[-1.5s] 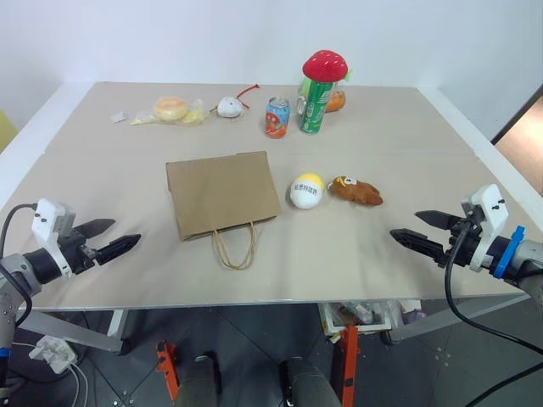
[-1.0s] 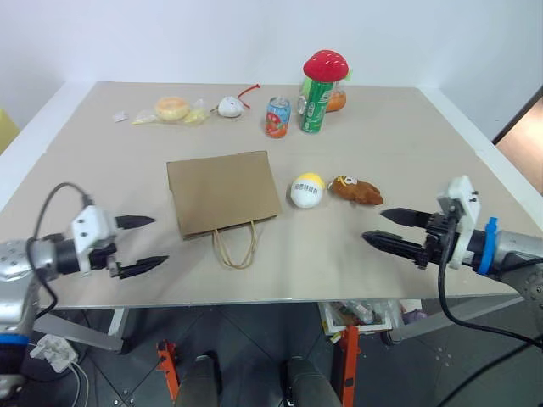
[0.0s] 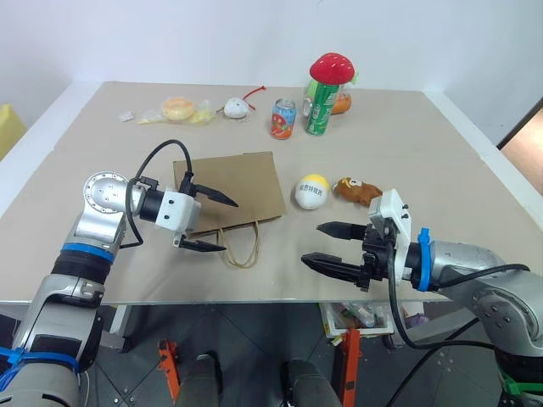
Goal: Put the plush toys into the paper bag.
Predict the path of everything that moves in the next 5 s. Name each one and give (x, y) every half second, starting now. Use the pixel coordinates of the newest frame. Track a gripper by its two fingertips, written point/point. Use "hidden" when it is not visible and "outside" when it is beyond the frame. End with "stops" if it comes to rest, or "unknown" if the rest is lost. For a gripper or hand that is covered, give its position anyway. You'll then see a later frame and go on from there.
brown paper bag: (227, 194) (229, 195) (231, 195) (232, 195) (232, 195) (234, 193) (235, 192) (236, 186) stops
left gripper: (239, 206)/(227, 248) (244, 211)/(232, 253) (249, 217)/(236, 257) (256, 224)/(245, 255) (259, 239)/(254, 247) (257, 211)/(255, 217) (255, 189)/(255, 192) (256, 158)/(257, 161) (262, 153)/(263, 156) (260, 120)/(260, 124) (268, 106)/(270, 109)
right gripper: (316, 227)/(300, 258) (317, 229)/(301, 259) (318, 231)/(301, 261) (318, 232)/(301, 260) (319, 230)/(302, 259) (303, 220)/(290, 239) (285, 208)/(281, 213) (266, 203)/(264, 206) (250, 198)/(249, 201) (243, 200)/(242, 203) (244, 203)/(243, 206)

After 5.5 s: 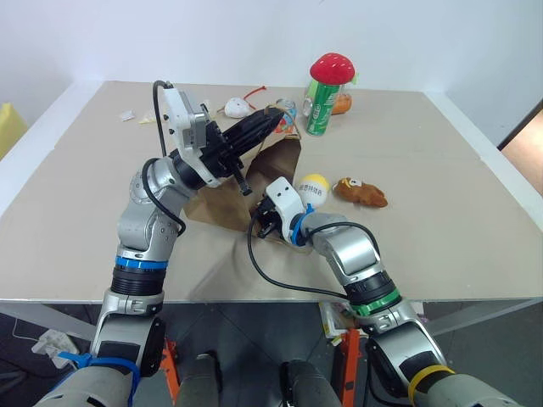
brown paper bag: (243, 186) (238, 194) (234, 195) (237, 199) (238, 201) (238, 202) (239, 202) (240, 203) (237, 199) (238, 199) (248, 201)
brown plush toy: (358, 192) (358, 192) (358, 192) (358, 192) (358, 192) (359, 190) (333, 198) (285, 218) (275, 178) (271, 170) (285, 176)
left gripper: (282, 109)/(283, 114) (268, 131)/(269, 135) (260, 153)/(262, 157) (262, 160)/(264, 164) (260, 167)/(262, 171) (260, 165)/(262, 169) (262, 160)/(264, 164) (264, 155)/(266, 159) stops
right gripper: (246, 202)/(244, 205) (255, 200)/(253, 203) (320, 173)/(310, 180) (348, 174)/(338, 179) (355, 181)/(340, 197) (356, 186)/(349, 196) (334, 195)/(329, 204) (294, 214)/(288, 226) (278, 173)/(274, 187) (275, 165)/(271, 178) (291, 171)/(286, 185)

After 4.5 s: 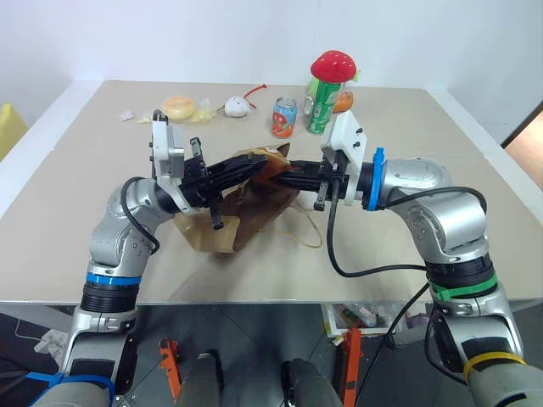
brown paper bag: (238, 199) (248, 201) (258, 203) (256, 202) (254, 202) (252, 201) (252, 199) (254, 204) (249, 192) stops
brown plush toy: (271, 170) (285, 176) (299, 181) (288, 191) (274, 197) (260, 203) (266, 209) (266, 218) (257, 203) stops
left gripper: (266, 157)/(267, 160) (266, 157)/(267, 161) (266, 158)/(267, 162) (266, 157)/(268, 161) (266, 156)/(268, 160) (266, 155)/(268, 159) (265, 153)/(266, 158) (266, 153)/(267, 157) (233, 142)/(235, 146) (234, 140)/(236, 144) (238, 141)/(240, 146)
right gripper: (275, 165)/(271, 178) (291, 171)/(286, 185) (306, 177)/(301, 192) (293, 187)/(289, 200) (280, 194)/(276, 206) (266, 201)/(262, 212) (272, 192)/(268, 212) (312, 194)/(303, 215) (325, 170)/(312, 187) (316, 179)/(303, 194) (317, 183)/(311, 191)

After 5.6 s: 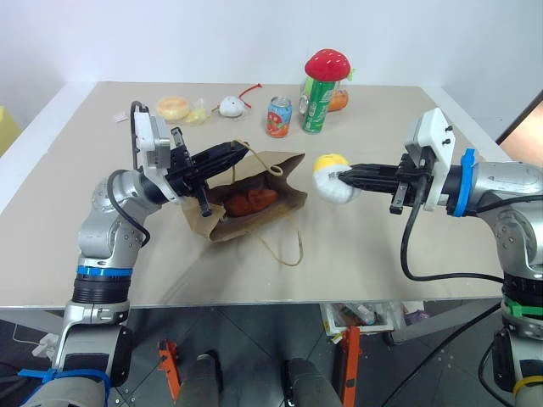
white and yellow plush capsule: (335, 179) (280, 202) (284, 199) (265, 195) (263, 204) (264, 215) (260, 215) (259, 213) (261, 212) (260, 212) (260, 200)
left gripper: (247, 142)/(249, 147) (250, 143)/(251, 147) (250, 142)/(252, 147) (251, 142)/(253, 147) (251, 142)/(253, 147) (241, 118)/(244, 122) (238, 114)/(240, 119) (239, 115)/(241, 119) (241, 117)/(243, 121) (243, 124)/(246, 128) (245, 139)/(247, 143)
right gripper: (342, 170)/(338, 176) (288, 192)/(283, 200) (292, 188)/(286, 196) (271, 184)/(265, 191) (273, 187)/(263, 203) (305, 183)/(296, 202) (310, 219)/(303, 237) (299, 253)/(292, 269) (298, 246)/(291, 262) (293, 244)/(286, 257) (294, 226)/(291, 231)

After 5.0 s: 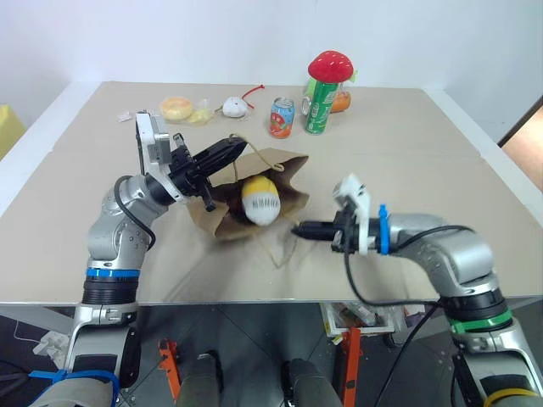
brown paper bag: (248, 192) (260, 191) (271, 196) (274, 196) (274, 196) (274, 196) (274, 196) (274, 196) stops
white and yellow plush capsule: (260, 200) (267, 188) (275, 187) (279, 189) (280, 189) (280, 189) (280, 189) (280, 189) (280, 187) stops
left gripper: (245, 139)/(247, 143) (246, 148)/(247, 151) (246, 155)/(248, 158) (229, 139)/(233, 141) (204, 119)/(210, 120) (192, 159)/(201, 162) (203, 181)/(208, 188) (212, 192)/(217, 212) (214, 178)/(221, 205) (218, 179)/(225, 203) (226, 184)/(232, 202)
right gripper: (294, 226)/(291, 231) (297, 194)/(294, 197) (298, 177)/(295, 181) (312, 162)/(304, 171) (332, 145)/(321, 159) (338, 209)/(334, 216) (290, 237)/(288, 240) (266, 220)/(263, 222) (261, 211)/(260, 214) (260, 206)/(258, 209) (261, 203)/(258, 205)

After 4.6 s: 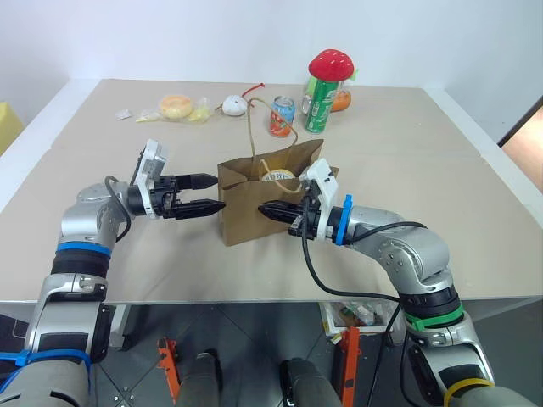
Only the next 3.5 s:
brown paper bag: (274, 192) (275, 191) (277, 190) (277, 189) (274, 194) (269, 213) (268, 207) (267, 204)
white and yellow plush capsule: (278, 186) (279, 184) (280, 182) (280, 181) (278, 186) (274, 204) (275, 200) (276, 198)
left gripper: (220, 180)/(227, 204) (228, 185)/(233, 201) (236, 190)/(240, 198) (240, 193)/(242, 196) (234, 195)/(237, 198) (223, 208)/(226, 210) (213, 187)/(216, 200) (195, 169)/(199, 185)
right gripper: (260, 205)/(257, 208) (261, 202)/(259, 205) (262, 199)/(260, 202) (276, 189)/(274, 192) (312, 168)/(309, 172) (353, 153)/(350, 158) (353, 158)/(351, 161) (361, 165)/(359, 168)

